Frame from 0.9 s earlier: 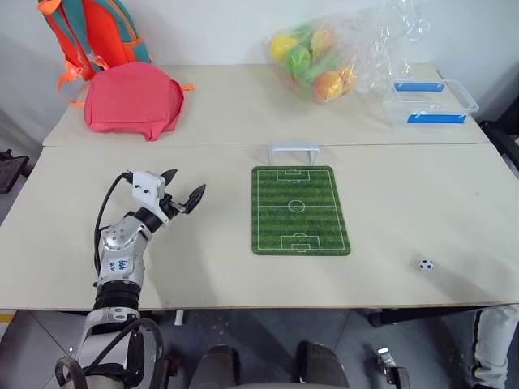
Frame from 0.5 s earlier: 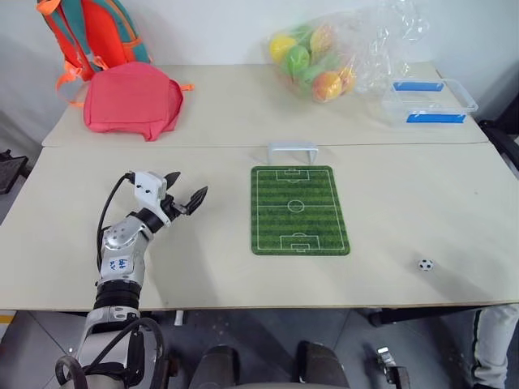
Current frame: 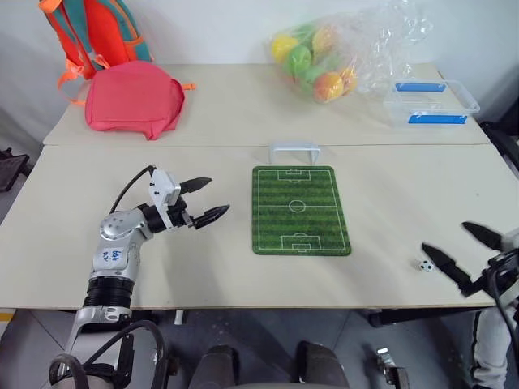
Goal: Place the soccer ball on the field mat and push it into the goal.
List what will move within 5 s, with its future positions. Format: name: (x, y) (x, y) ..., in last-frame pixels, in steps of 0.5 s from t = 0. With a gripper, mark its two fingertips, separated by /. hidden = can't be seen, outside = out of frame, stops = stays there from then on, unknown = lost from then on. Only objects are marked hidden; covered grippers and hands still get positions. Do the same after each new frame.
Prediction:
small soccer ball: (426, 265) (426, 265) (424, 266) (403, 257) (324, 226) (297, 237) (292, 237) (288, 237) stops
left gripper: (212, 179)/(230, 205) (208, 199)/(217, 233) (206, 197)/(215, 232) (209, 197)/(218, 232) (217, 211)/(221, 248) (211, 220)/(214, 257) (210, 216)/(215, 253) (210, 214)/(216, 250) (212, 211)/(218, 246) (213, 210)/(221, 244) (218, 205)/(225, 241)
right gripper: (422, 244)/(461, 223) (412, 282)/(438, 257) (408, 274)/(423, 259) (390, 259)/(397, 249) (316, 233)/(317, 219) (289, 245)/(289, 232) (285, 244)/(285, 232) (281, 245)/(281, 231) (281, 250)/(280, 230) (281, 256)/(280, 228) (273, 245)/(272, 219)

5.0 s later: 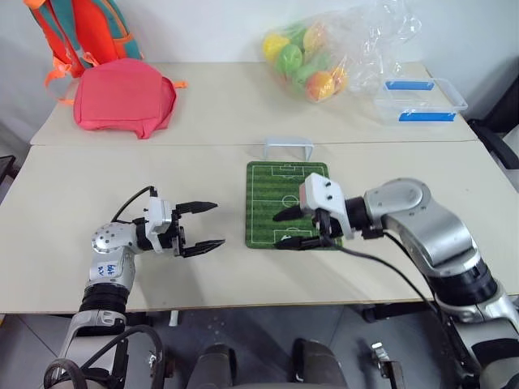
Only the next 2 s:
small soccer ball: (287, 241) (285, 240) (289, 205) (289, 169) (288, 144)
left gripper: (218, 205)/(225, 241) (221, 205)/(226, 241) (219, 203)/(225, 239) (215, 189)/(225, 221) (208, 176)/(224, 203)
right gripper: (273, 245)/(272, 219) (272, 262)/(272, 258) (297, 197)/(297, 194) (341, 204)/(342, 200) (381, 229)/(385, 217)

